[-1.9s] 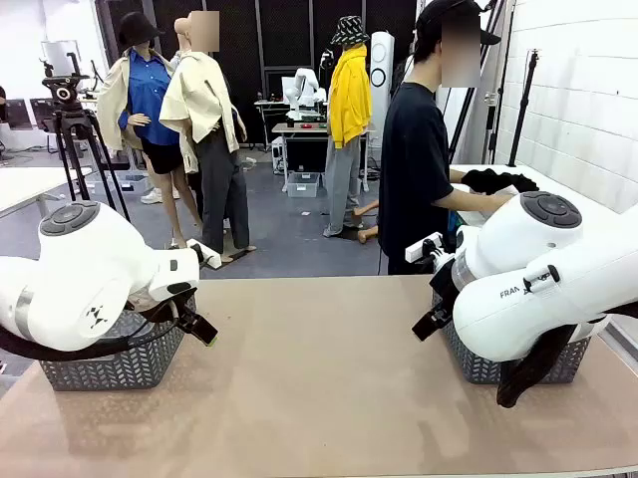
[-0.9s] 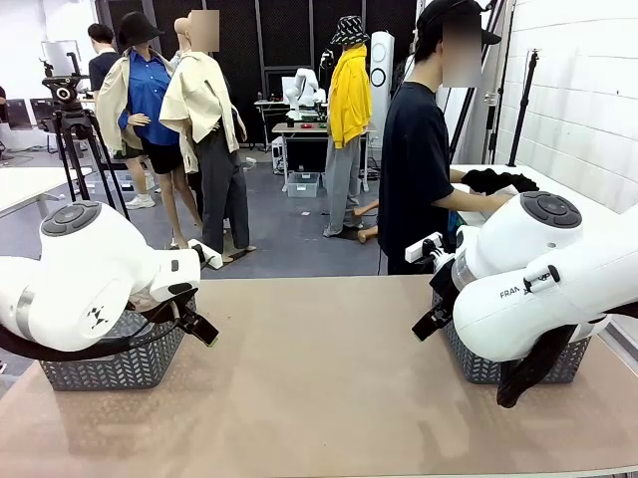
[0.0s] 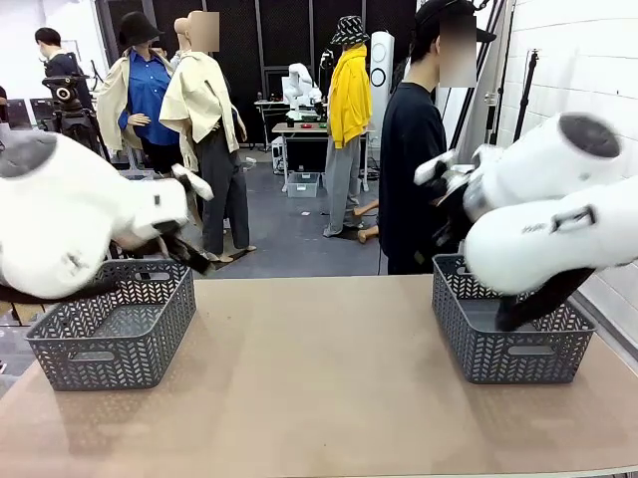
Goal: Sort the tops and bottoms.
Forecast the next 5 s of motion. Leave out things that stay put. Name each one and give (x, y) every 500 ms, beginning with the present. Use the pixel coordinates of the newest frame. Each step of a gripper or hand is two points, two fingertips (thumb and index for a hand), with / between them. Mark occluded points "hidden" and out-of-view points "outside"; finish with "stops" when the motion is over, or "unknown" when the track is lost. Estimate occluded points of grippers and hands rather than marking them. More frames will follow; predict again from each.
translucent white plastic basket: hidden (500, 202) (488, 201) (474, 195) (449, 195) (406, 206) (360, 220) (332, 242) (321, 259) (317, 258) (312, 257)
white top with red logo: hidden (503, 197) (488, 195) (469, 191) (436, 191) (386, 199) (338, 210) (308, 228) (295, 243) (288, 245) (282, 248)
navy blue garment: hidden (510, 188) (500, 189) (489, 186) (464, 188) (414, 200) (361, 214) (330, 237) (322, 255) (325, 258) (328, 260)
black garment: hidden (498, 183) (486, 182) (477, 177) (456, 178) (413, 189) (365, 204) (337, 226) (328, 245) (325, 254) (322, 262)
left gripper: (207, 272)/(165, 254) (49, 232)/(8, 221) outside outside outside outside outside outside outside outside outside
right gripper: (419, 261)/(455, 244) (582, 220)/(618, 208) outside outside outside outside outside outside outside outside outside
hand on the left: (515, 199)/(522, 206) (518, 201)/(525, 208) (505, 197)/(511, 205) (472, 190)/(477, 199) (426, 187)/(429, 197) (367, 193)/(368, 204) (316, 202)/(315, 213) (284, 220)/(281, 230) (269, 237)/(266, 247) (260, 243)/(259, 254) (251, 249)/(252, 261)
hand on the right: (469, 176)/(477, 182) (468, 176)/(476, 182) (455, 179)/(462, 185) (447, 174)/(453, 181) (441, 173)/(447, 182) (428, 183)/(433, 194) (401, 200)/(407, 213) (384, 221)/(388, 234) (378, 237)/(379, 249) (377, 242)/(378, 255) (376, 247)/(377, 262)

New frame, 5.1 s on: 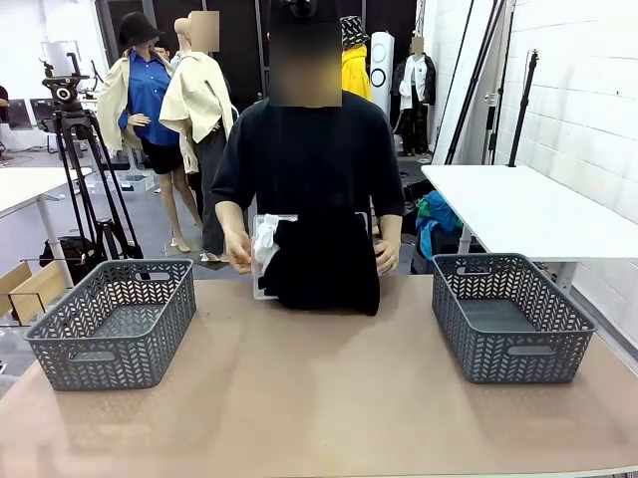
translucent white plastic basket: (311, 257) (310, 271) (312, 305) (312, 262) (312, 182) (311, 186) (308, 210) (312, 214) (327, 219) (324, 223) (317, 226)
white top with red logo: (281, 248) (282, 280) (279, 317) stops
navy blue garment: (329, 261) (342, 280) (344, 323) stops
black garment: (321, 264) (320, 307) (309, 353) stops
hand on the left: (249, 250)/(251, 263) (245, 272)/(246, 289) (241, 308)/(236, 320) (237, 265)/(238, 281) (239, 189)/(253, 202) (252, 183)/(260, 185) (253, 192)/(258, 199) (254, 194)/(261, 201) (269, 203)/(278, 211) (267, 206)/(279, 216) (261, 206)/(272, 218)
hand on the right: (376, 248)/(377, 263) (381, 270)/(383, 284) (382, 304)/(384, 317) (388, 261)/(391, 275) (388, 183)/(386, 191) (376, 182)/(370, 185) (368, 194)/(366, 207) (370, 196)/(370, 209) (376, 198)/(384, 206) (372, 195)/(381, 205) (366, 196)/(376, 208)

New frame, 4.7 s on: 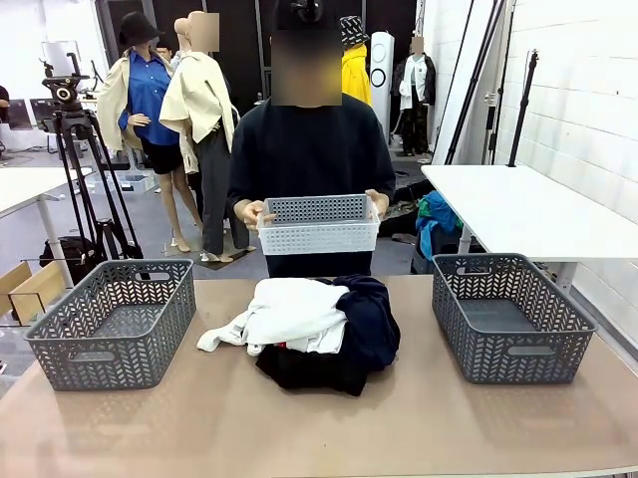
translucent white plastic basket: (318, 224) (316, 227) (326, 227) (386, 207) (434, 191) (471, 194) (497, 202) (506, 204) stops
hand on the left: (262, 206)/(274, 217) (260, 207)/(271, 218) (270, 207)/(282, 218) (346, 195)/(360, 204) (420, 181)/(436, 192) (478, 185)/(494, 194) (517, 194)/(532, 200) (525, 200)/(538, 207) (482, 217)/(486, 225) (386, 250)/(382, 259) (329, 266)/(325, 274)
hand on the right: (367, 192)/(376, 206) (365, 198)/(375, 209) (369, 200)/(381, 209) (402, 182)/(416, 187) (421, 169)/(437, 170) (446, 172)/(464, 173) (475, 180)/(495, 182) (485, 180)/(503, 177) (472, 191)/(485, 187) (442, 237)/(448, 241) (416, 257)/(421, 263)

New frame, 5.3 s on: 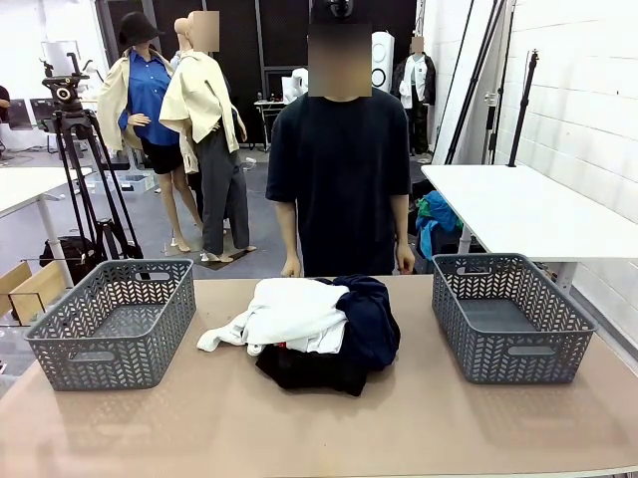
left gripper: outside outside outside (7, 216)/(0, 189) (96, 197)/(79, 165) (181, 249)/(189, 212) (244, 309)/(264, 275) (275, 323)/(287, 294) (279, 319)/(288, 294) (279, 312)/(286, 294) (280, 309)/(284, 302)
hand on the left: (297, 273)/(292, 282) (288, 277)/(282, 286) (267, 277)/(264, 286) (261, 278)/(259, 287) (263, 278)/(261, 287) (267, 277)/(264, 286) stops
hand on the right: (401, 267)/(405, 274) (395, 276)/(400, 284) (385, 276)/(389, 284) (375, 277)/(380, 285) (374, 277)/(379, 286) (377, 276)/(382, 285) stops

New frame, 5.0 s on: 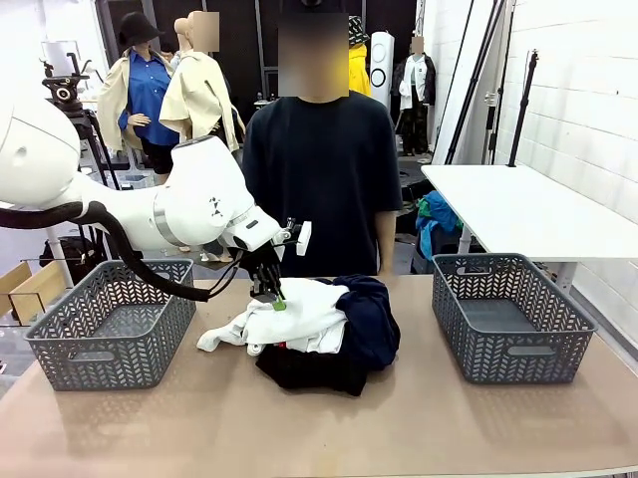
white top with red logo: (280, 318) (280, 317) (276, 279) (270, 219) (239, 156) (242, 141) (241, 132) (238, 128) (225, 119) (210, 108) (184, 102)
left gripper: (280, 309)/(284, 302) (278, 302)/(282, 296) (263, 225)/(267, 220) (240, 108)/(245, 103) (220, 1)/(225, 0) outside outside outside outside outside outside
hand on the left: (268, 276)/(265, 286) (268, 276)/(265, 286) (267, 276)/(264, 286) (266, 276)/(263, 286) (271, 277)/(268, 286) (285, 276)/(281, 285) (282, 265)/(277, 276) (268, 248)/(262, 260) (223, 233)/(214, 251) (170, 220)/(157, 245) (149, 213)/(135, 241)
hand on the right: (380, 275)/(384, 284) (380, 275)/(384, 284) (379, 275)/(383, 284) (377, 275)/(381, 284) (383, 275)/(388, 284) (397, 275)/(401, 284) (399, 275)/(404, 284) (395, 275)/(400, 284) (388, 275)/(393, 284) (382, 275)/(386, 284) (380, 275)/(384, 284)

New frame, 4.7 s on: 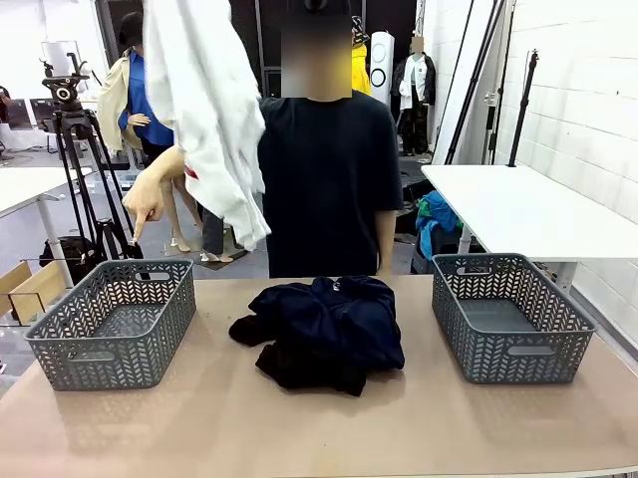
white top with red logo: (204, 104) (170, 101) (135, 99) (101, 96) (118, 98) (176, 107) (147, 119) (152, 135) (137, 182) (122, 229) (110, 264)
hand on the left: (149, 214)/(135, 242) (149, 213)/(135, 240) (150, 211)/(136, 238) (151, 210)/(137, 235) (152, 209)/(139, 234) (154, 209)/(141, 233) (155, 209)/(142, 233) (157, 209)/(144, 233) stops

